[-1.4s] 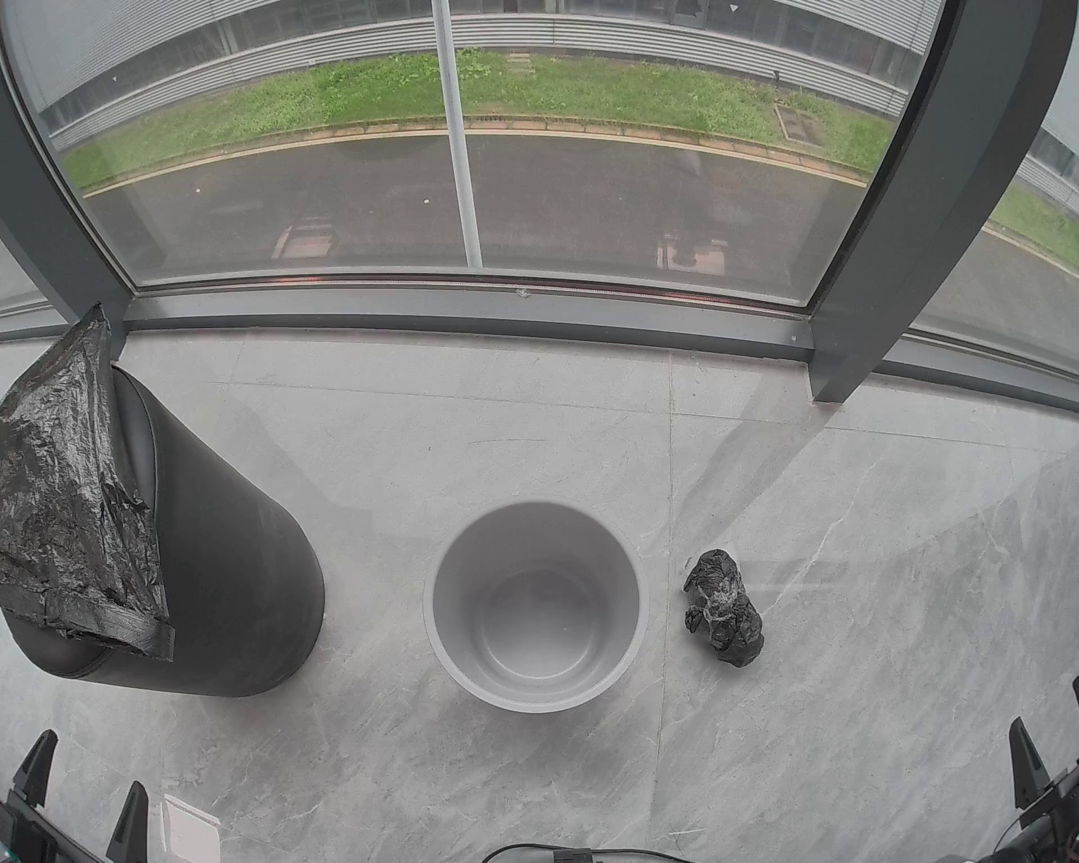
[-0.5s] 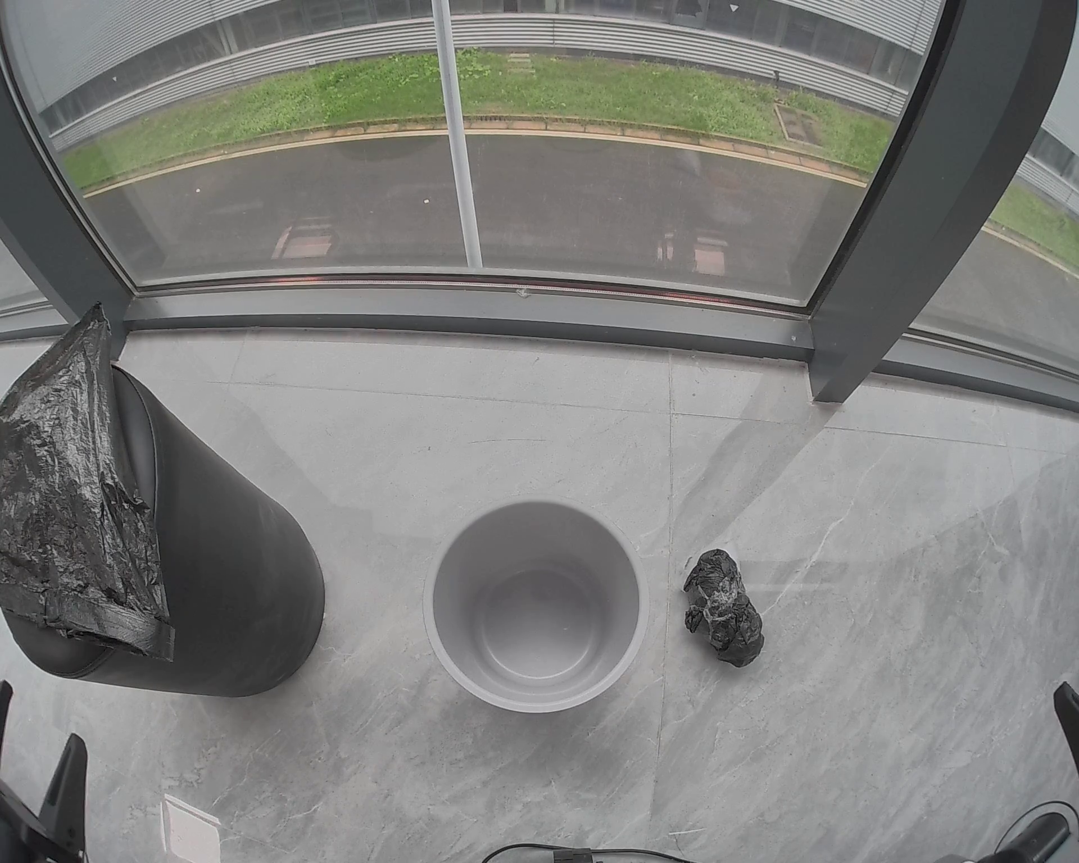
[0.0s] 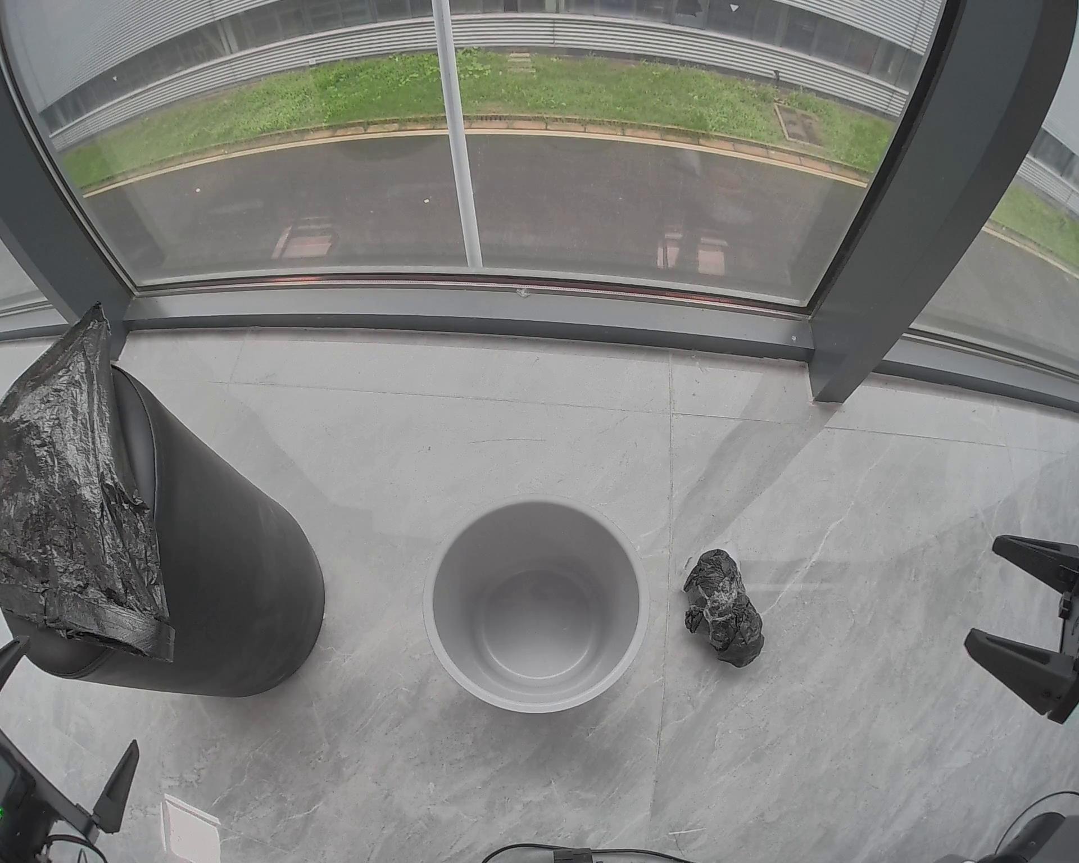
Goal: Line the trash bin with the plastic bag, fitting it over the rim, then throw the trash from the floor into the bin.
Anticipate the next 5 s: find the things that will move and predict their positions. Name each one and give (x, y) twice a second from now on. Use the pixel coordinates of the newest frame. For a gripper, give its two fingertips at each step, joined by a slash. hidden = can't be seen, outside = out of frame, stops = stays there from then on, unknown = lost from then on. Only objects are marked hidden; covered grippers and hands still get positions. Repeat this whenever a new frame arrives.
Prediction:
black plastic bag: (71, 499) (71, 499) (71, 499) (71, 499) (71, 498) (71, 498) (59, 480) (66, 474) (70, 460) (97, 458) (243, 403)
robot's left gripper: (38, 645)/(139, 744) (16, 594)/(98, 696) (41, 578)/(113, 682) (73, 551)/(138, 653) (82, 514)/(146, 610) (89, 528)/(151, 619) (116, 560)/(120, 564) (130, 531)/(134, 534) (113, 429)/(116, 427) (130, 361)/(132, 356) (286, 265)/(289, 259)
robot's right gripper: (976, 633)/(999, 545) (935, 633)/(960, 553) (924, 628)/(952, 556) (922, 602)/(953, 540) (916, 604)/(948, 544) (915, 607)/(947, 547) (915, 608)/(947, 548) (916, 608)/(948, 548) (916, 608)/(948, 548) (905, 481)/(958, 458) (719, 396)/(809, 401)

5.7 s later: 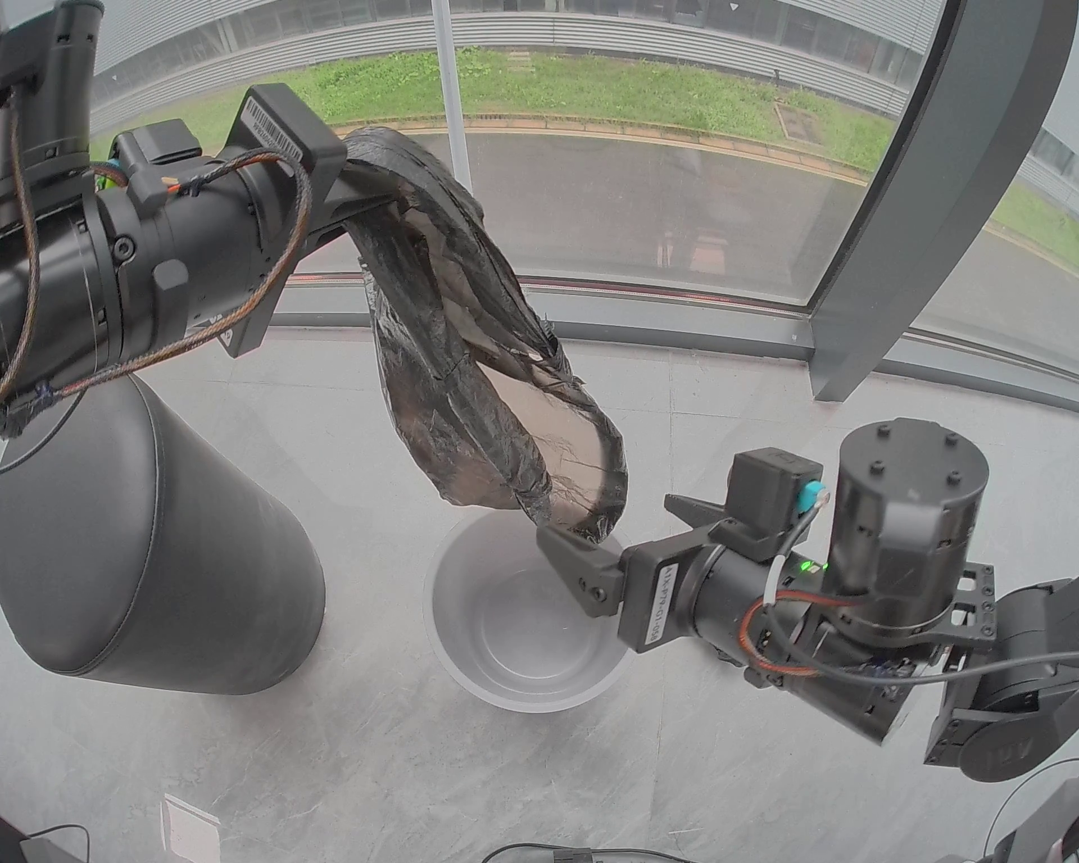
black plastic bag: (477, 346) (413, 303) (435, 312) (423, 279) (414, 270) (418, 354) (486, 570) (526, 620) (544, 651) (578, 674) (587, 620)
robot's left gripper: (407, 212)/(411, 205) (419, 184)/(424, 177) (395, 167)/(400, 159) (401, 128)/(405, 118) (387, 128)/(390, 117) (366, 223)/(369, 214) (355, 461)/(357, 456) (386, 589)/(389, 586) (387, 627)/(391, 624) (351, 655)/(354, 651) (349, 694)/(352, 692)
robot's right gripper: (547, 527)/(668, 502) (522, 505)/(635, 485) (501, 526)/(610, 502) (481, 508)/(584, 482) (511, 505)/(516, 504) (549, 555)/(553, 553) (639, 695)/(642, 692) (662, 712)/(665, 710) (650, 736)/(652, 734) (639, 764)/(641, 761) (626, 721)/(627, 718)

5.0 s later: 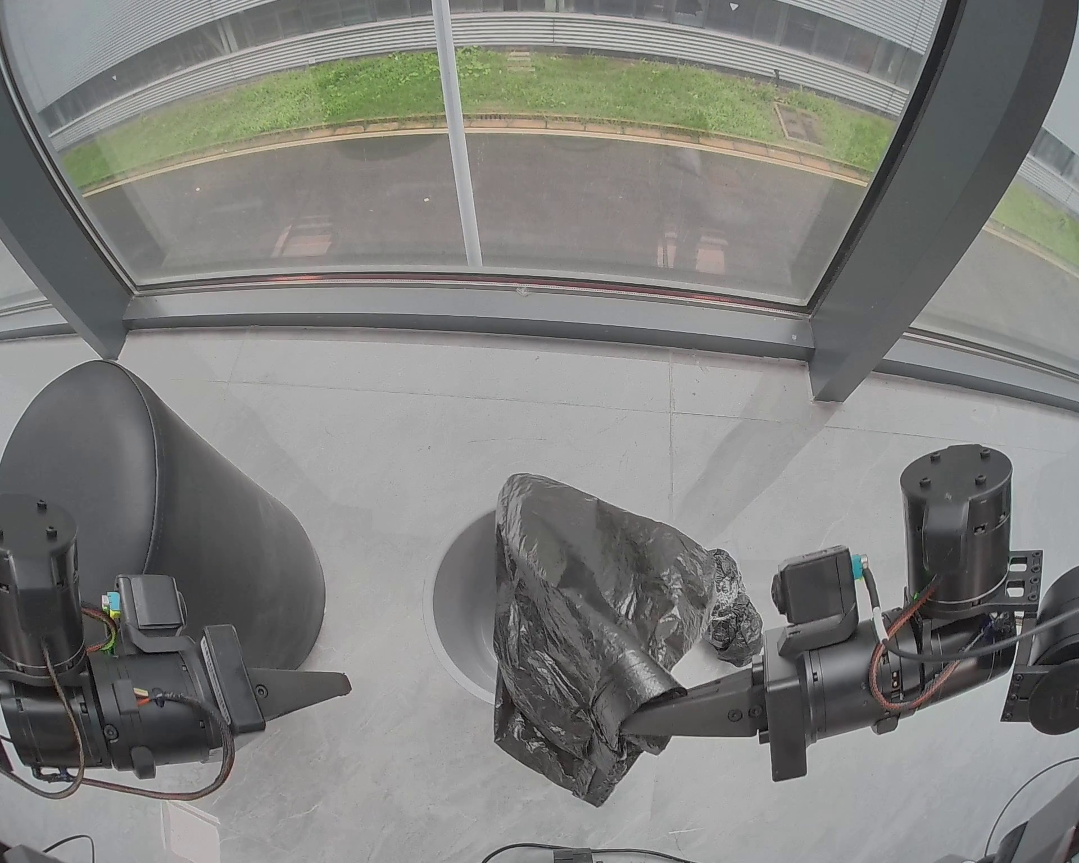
black plastic bag: (587, 620) (553, 581) (585, 464) (581, 450) (572, 435) (576, 367) (554, 388) (554, 372) (554, 363) (552, 363) (550, 355)
robot's left gripper: (349, 694)/(352, 692) (324, 674)/(328, 674) (326, 684)/(347, 691) (311, 679)/(404, 748) (349, 601)/(449, 667) (383, 602)/(486, 659) (414, 591)/(528, 635) (447, 574)/(559, 606) (453, 558)/(565, 577) (443, 559)/(554, 571) (443, 558)/(553, 567)
robot's right gripper: (626, 721)/(627, 718) (594, 579)/(597, 578) (579, 481)/(581, 481) (583, 444)/(585, 444) (587, 374)/(590, 375) (572, 297)/(576, 299) (565, 260)/(569, 262) (569, 241)/(573, 244) (573, 218)/(577, 221) (578, 195)/(582, 199) (585, 192)/(589, 195)

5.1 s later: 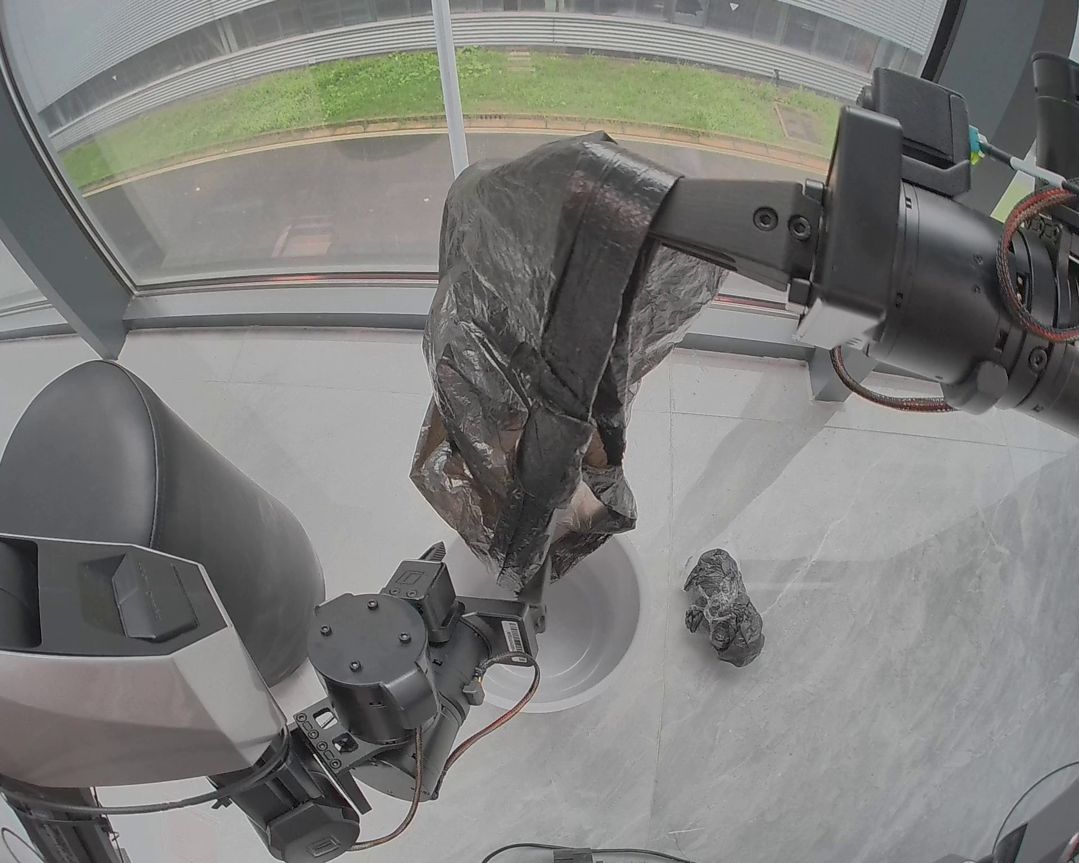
black plastic bag: (550, 354) (573, 371) (554, 442) (534, 514) (532, 544) (531, 569) (536, 594) (540, 621) (524, 645) (504, 654) (504, 637)
robot's left gripper: (452, 558)/(543, 566) (483, 550)/(488, 550) (463, 542)/(469, 542) (449, 557)/(453, 557) (407, 592)/(411, 591) (369, 543)/(372, 540) (368, 580)/(372, 577) (363, 606)/(366, 604) (366, 636)/(370, 634) (373, 639)/(376, 637) (387, 621)/(390, 619)
robot's right gripper: (586, 191)/(590, 195) (587, 229)/(591, 232) (587, 423)/(591, 423) (599, 465)/(602, 465) (638, 483)/(641, 484) (672, 559)/(674, 560) (682, 620)/(685, 620) (709, 631)/(710, 632) (682, 676)/(684, 676) (607, 640)/(610, 640) (590, 622)/(592, 623)

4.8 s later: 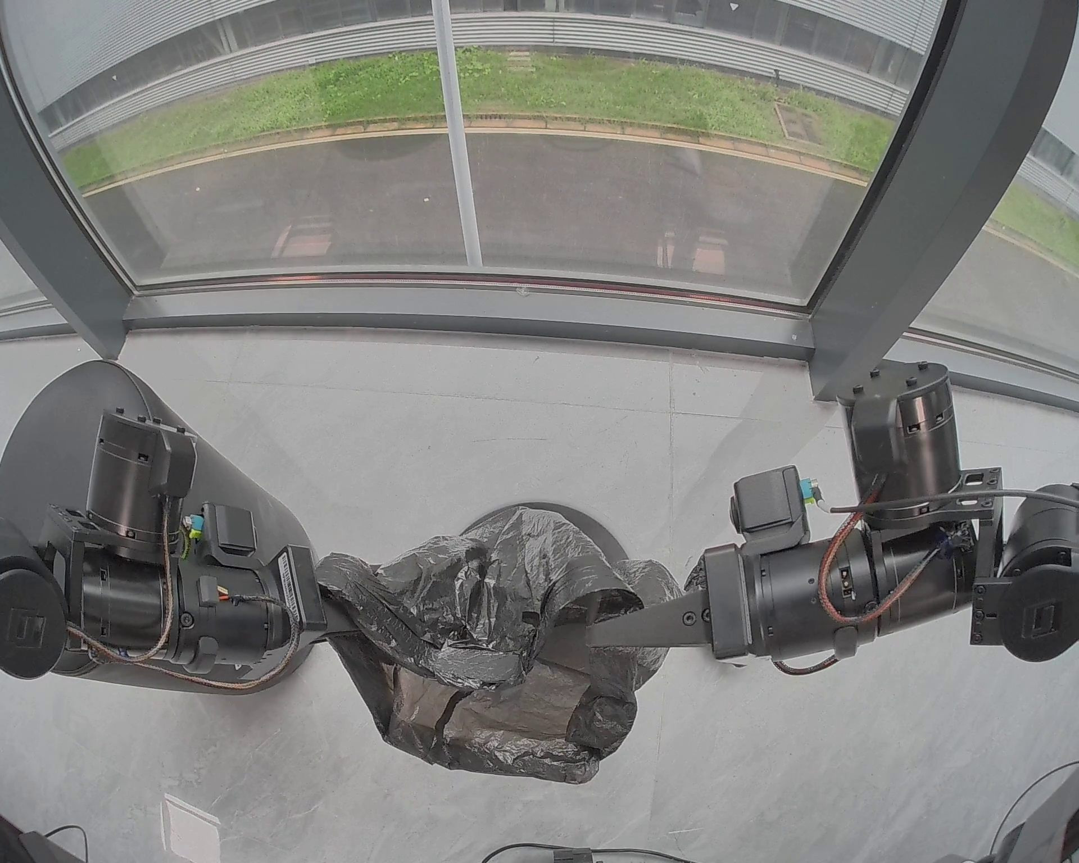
black plastic bag: (502, 641) (506, 632) (506, 628) (511, 629) (509, 622) (500, 614) (501, 620) (509, 635) (517, 640) stops
robot's left gripper: (378, 632)/(382, 630) (394, 615)/(397, 613) (390, 608)/(393, 606) (401, 618)/(404, 616) (402, 606)/(404, 604) (385, 602)/(388, 599) (389, 609)/(391, 607) (387, 630)/(389, 627) (391, 639)/(394, 637) (397, 634)/(400, 631) (400, 636)/(402, 633)
robot's right gripper: (593, 636)/(595, 637) (578, 606)/(581, 606) (594, 595)/(596, 595) (605, 612)/(607, 612) (597, 575)/(599, 575) (575, 566)/(577, 565) (575, 598)/(577, 597) (626, 632)/(628, 631) (640, 652)/(642, 652) (646, 623)/(648, 622) (648, 631)/(650, 631)

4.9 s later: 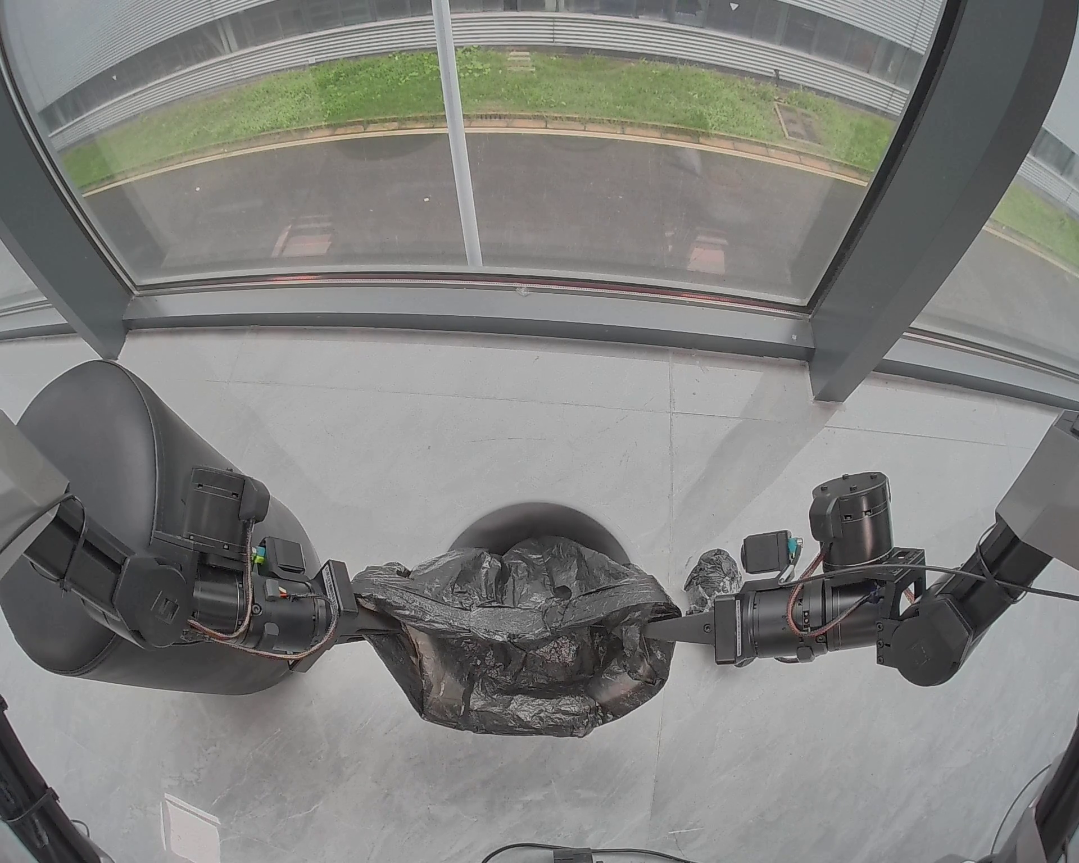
black plastic bag: (521, 635) (516, 633) (513, 632) (511, 632) (509, 632) (509, 632) (510, 631) (511, 630) (516, 619) (520, 608) (524, 598)
robot's left gripper: (399, 636)/(402, 634) (402, 636)/(405, 633) (401, 624)/(403, 621) (403, 614)/(405, 612) (404, 606)/(406, 604) (404, 607)/(407, 605) (404, 609)/(407, 607) (403, 609)/(405, 607) (401, 608)/(403, 606) (409, 610)/(412, 609) (423, 585)/(425, 584)
robot's right gripper: (648, 631)/(650, 630) (649, 632)/(661, 630) (653, 604)/(700, 596) (612, 606)/(691, 564) (512, 650)/(591, 582) (506, 651)/(578, 583) (509, 643)/(577, 576) (546, 612)/(548, 609) (559, 572)/(562, 570) (583, 533)/(586, 530) (606, 512)/(609, 510)

